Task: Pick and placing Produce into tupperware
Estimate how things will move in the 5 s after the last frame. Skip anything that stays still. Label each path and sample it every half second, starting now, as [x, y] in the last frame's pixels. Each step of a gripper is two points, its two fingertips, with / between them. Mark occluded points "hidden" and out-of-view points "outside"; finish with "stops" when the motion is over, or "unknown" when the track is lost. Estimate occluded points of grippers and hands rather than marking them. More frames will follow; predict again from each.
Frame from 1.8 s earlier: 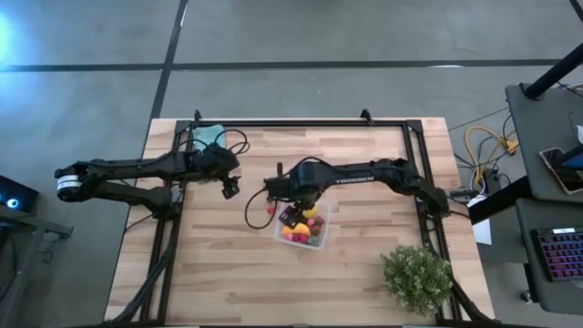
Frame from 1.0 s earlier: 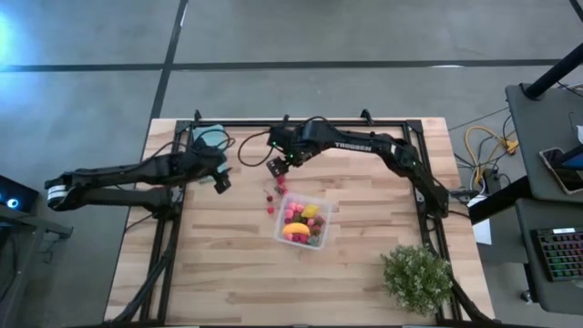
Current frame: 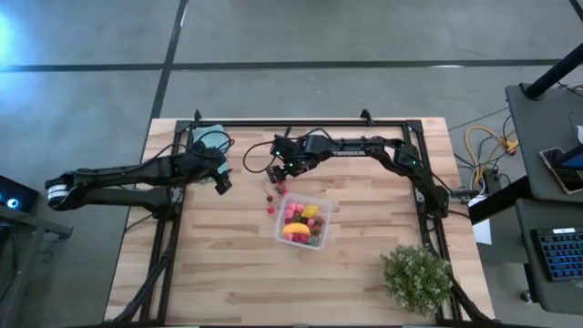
robot's left gripper: [223, 157]/[231, 168] [229, 163]/[236, 174] [252, 178]/[254, 191] [271, 183]/[269, 196] [285, 183]/[281, 196] [289, 186]/[283, 199] [291, 188]/[285, 200] [290, 189]/[284, 201] [288, 193]/[284, 200] [287, 188]/[285, 193] [291, 169]/[290, 174]
robot's right gripper: [278, 179]/[289, 174] [273, 174]/[284, 169] [302, 182]/[311, 170] [316, 206]/[325, 193] [337, 220]/[349, 209] [346, 223]/[359, 215] stops

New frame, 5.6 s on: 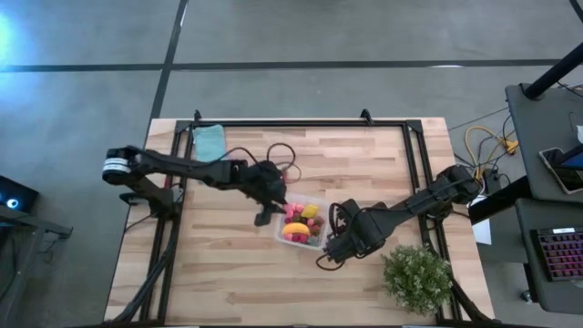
pinkish red strawberry: [288, 208] [291, 219] stops
red strawberry: hidden hidden [282, 175] [282, 175] [284, 176] [283, 176] [282, 177] [283, 172] [290, 191] [297, 208] [300, 211]
robot's left gripper: [287, 205]/[286, 211] [289, 188]/[289, 202] [275, 167]/[277, 178] [280, 171]/[281, 183] [285, 169]/[285, 181] [283, 171]/[283, 183] [284, 170]/[283, 180] [284, 171]/[284, 177] [293, 179]/[292, 186] [291, 204]/[290, 213] [281, 172]/[283, 187]

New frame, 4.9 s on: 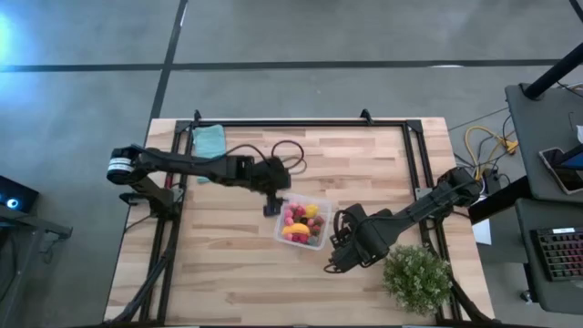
red strawberry: hidden hidden [274, 178] [274, 178] [275, 177] [277, 175] [281, 184] [290, 208] [294, 218] stops
robot's left gripper: [287, 182]/[288, 198] [274, 162]/[271, 175] [275, 168]/[272, 180] [274, 171]/[271, 183] [274, 172]/[271, 183] [275, 174]/[273, 180] [283, 171]/[282, 179] [290, 211]/[286, 218] [294, 206]/[291, 219] [271, 188]/[266, 202] [275, 192]/[268, 204]

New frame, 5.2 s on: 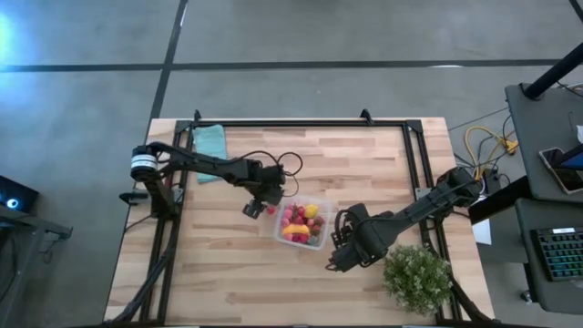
small bright red berry: [271, 210] [271, 210] [271, 210] [271, 210] hidden hidden hidden [271, 209] [272, 208] [273, 207] [275, 194]
robot's left gripper: [274, 194]/[268, 205] [272, 195]/[269, 202] [274, 188]/[272, 192] [293, 204]/[290, 208] [293, 214]/[289, 224] [273, 187]/[269, 202] [273, 198]/[271, 212] [273, 200]/[271, 213] [272, 202]/[272, 215] [274, 204]/[274, 212] [276, 192]/[276, 198]

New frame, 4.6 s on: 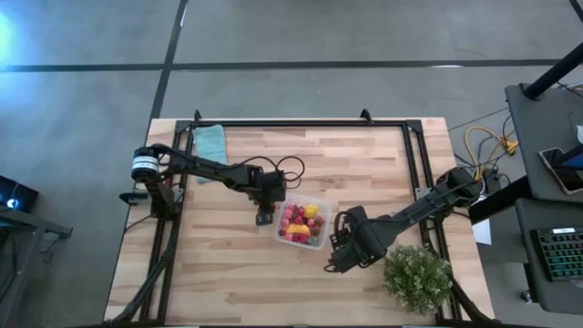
small bright red berry: [273, 207] [275, 191] [291, 210] [293, 214] stops
robot's left gripper: [274, 204]/[274, 211] [278, 185]/[278, 192] [293, 209]/[291, 214] [294, 200]/[293, 215] [284, 173]/[281, 192] [245, 177]/[240, 194] [230, 176]/[224, 190] [212, 168]/[207, 182] [213, 165]/[214, 179] [225, 179]/[227, 190] [227, 184]/[230, 194]
robot's right gripper: [350, 231]/[364, 226] [350, 231]/[364, 226] [350, 231]/[364, 226] [349, 233]/[363, 228] [352, 236]/[365, 228] [308, 221]/[319, 209] [310, 223]/[315, 213] [369, 188]/[367, 178] [409, 183]/[402, 173] [395, 195]/[389, 183] [381, 210]/[374, 198]

